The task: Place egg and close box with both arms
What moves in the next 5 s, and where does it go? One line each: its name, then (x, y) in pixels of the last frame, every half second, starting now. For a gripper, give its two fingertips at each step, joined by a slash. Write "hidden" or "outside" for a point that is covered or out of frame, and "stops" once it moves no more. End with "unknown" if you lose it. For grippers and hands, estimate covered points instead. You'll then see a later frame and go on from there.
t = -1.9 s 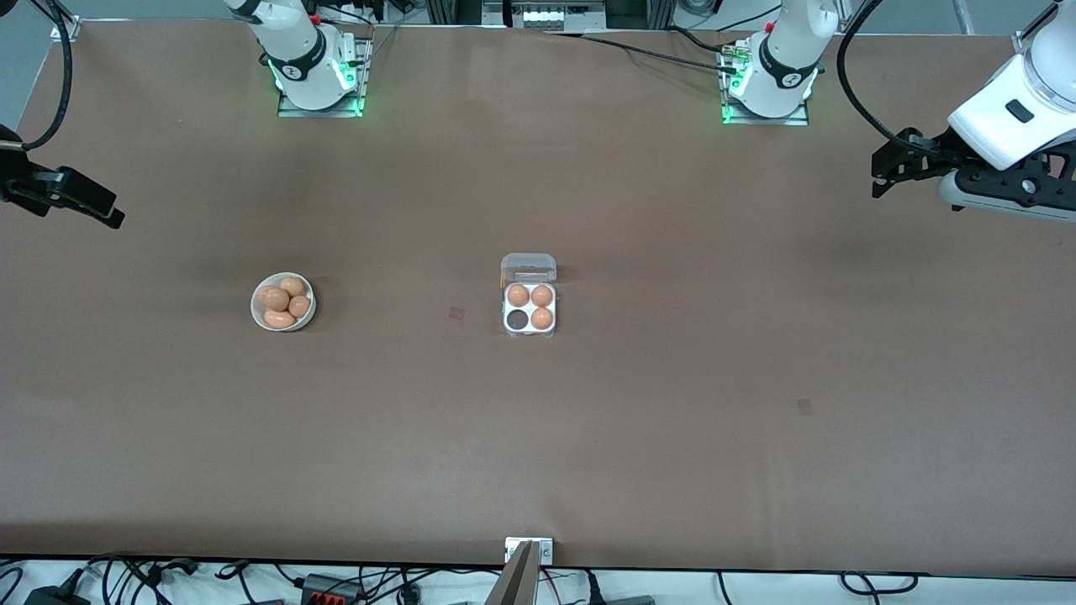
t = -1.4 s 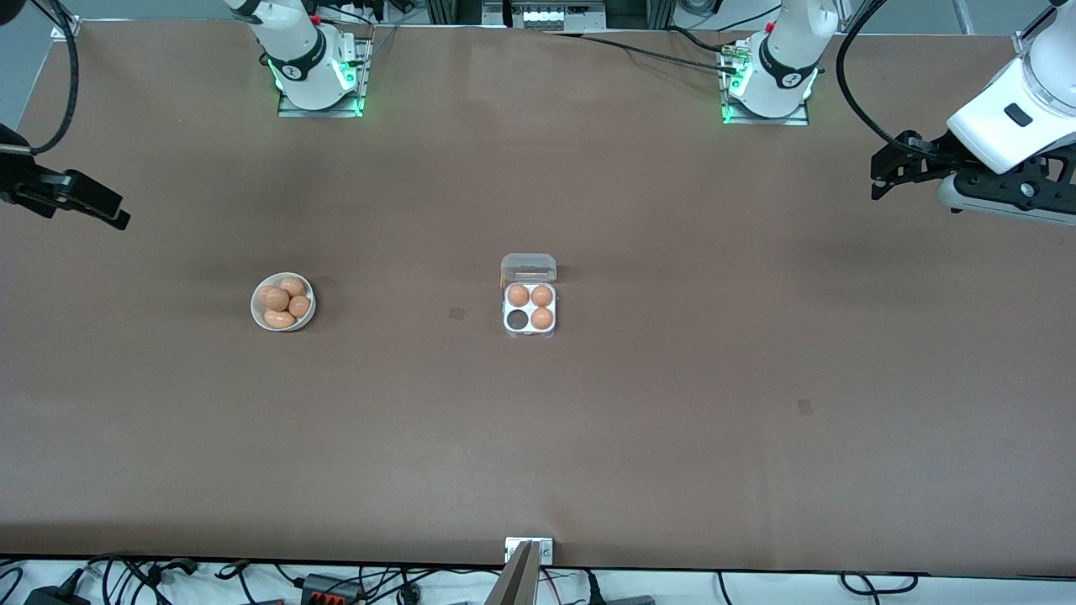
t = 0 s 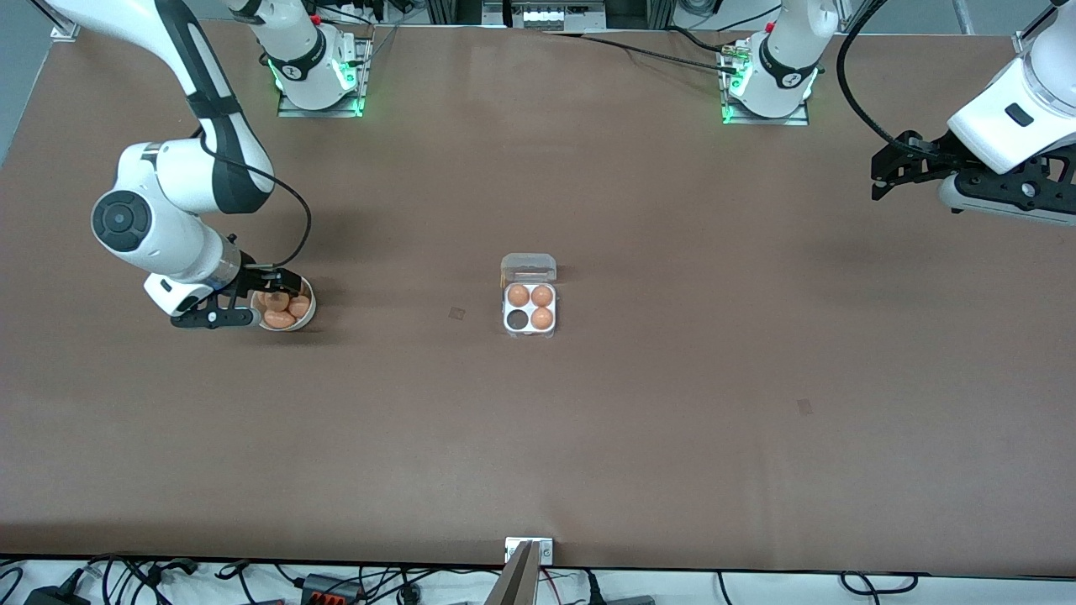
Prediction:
robot's right gripper: (246, 294)/(293, 292) (256, 293)/(300, 292) (249, 292)/(293, 293) (249, 295)/(292, 296) (251, 300)/(288, 301) (251, 302)/(286, 302) (259, 299)/(285, 300) (262, 300)/(283, 300) (247, 306)/(270, 306) (298, 312)/(323, 310) (425, 306)/(449, 306)

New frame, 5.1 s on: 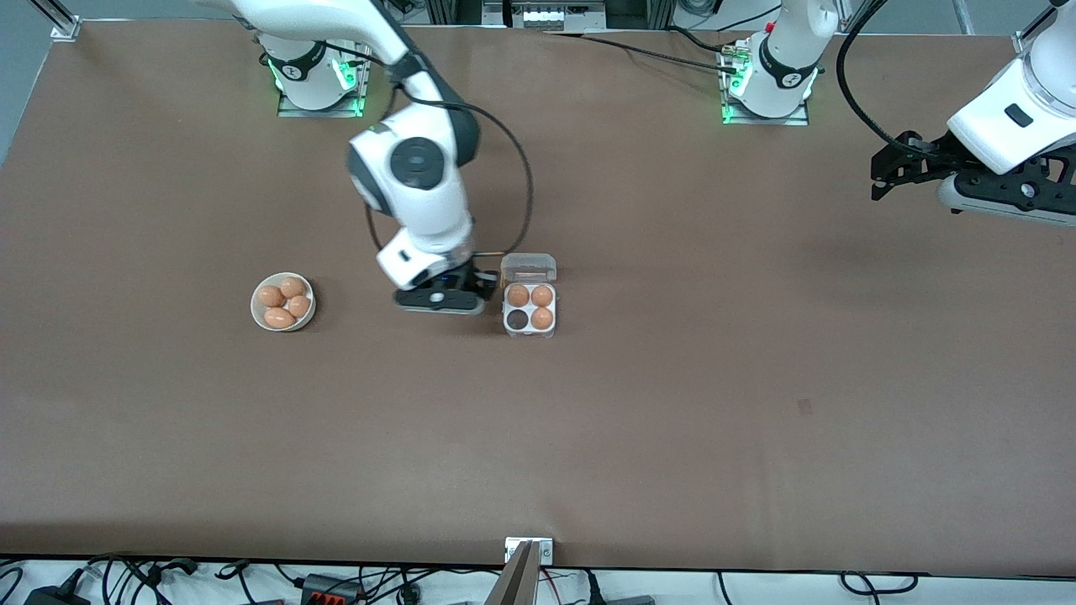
robot's left gripper: (876, 194)/(950, 207) (876, 194)/(950, 207) (876, 194)/(950, 207) (876, 194)/(950, 207) (876, 194)/(950, 207) (876, 194)/(950, 206) (872, 189)/(944, 201) (864, 202)/(931, 214) (876, 204)/(893, 207) (831, 193)/(831, 193) (687, 198)/(688, 198)
robot's right gripper: (450, 305)/(474, 306) (493, 299)/(515, 302) (507, 302)/(529, 304) (508, 308)/(530, 310) (500, 308)/(535, 312) (491, 314)/(537, 319) (432, 328)/(482, 337) (327, 324)/(383, 334) (159, 294)/(221, 300) (4, 203)/(70, 220) (49, 208)/(116, 219)

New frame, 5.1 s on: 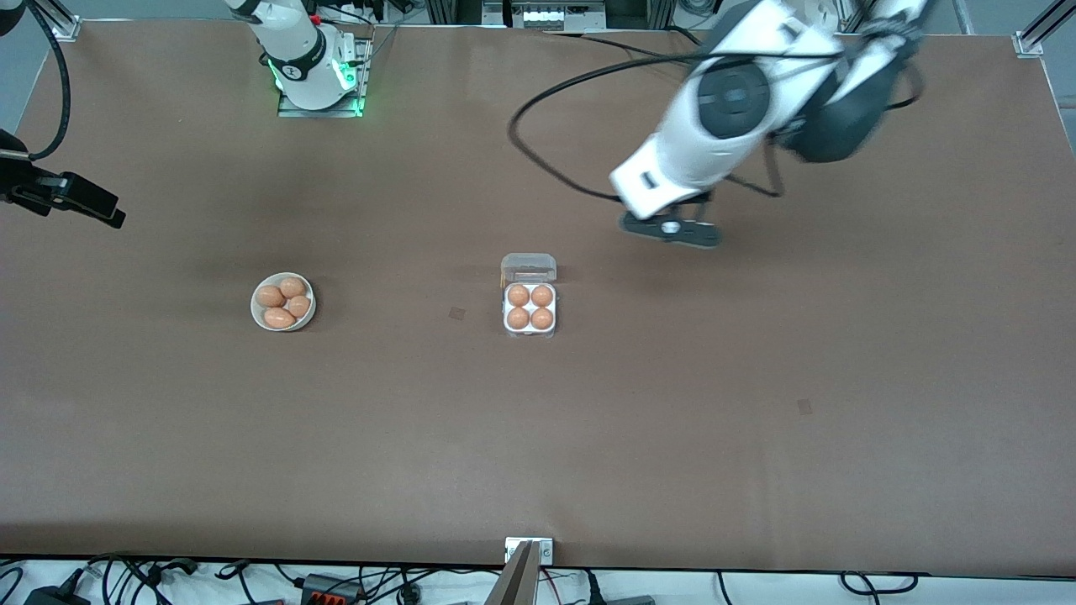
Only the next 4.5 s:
clear plastic egg box lid: (528, 267) (528, 267) (528, 272) (529, 293) (530, 305) stops
robot's left gripper: (651, 200)/(652, 200) (565, 214)/(565, 214) (534, 240)/(535, 240) (533, 288)/(534, 288) (584, 263)/(585, 263) (680, 245)/(696, 249) (731, 254)/(792, 260) (849, 244)/(914, 251) (888, 201)/(955, 203) (890, 189)/(957, 191)
robot's right gripper: (52, 211)/(119, 222) (76, 216)/(144, 223) (70, 215)/(137, 224) (75, 219)/(142, 227) (81, 224)/(147, 232) (84, 224)/(149, 232) (84, 224)/(150, 232) (83, 224)/(148, 232) (73, 222)/(140, 230) (72, 222)/(139, 230)

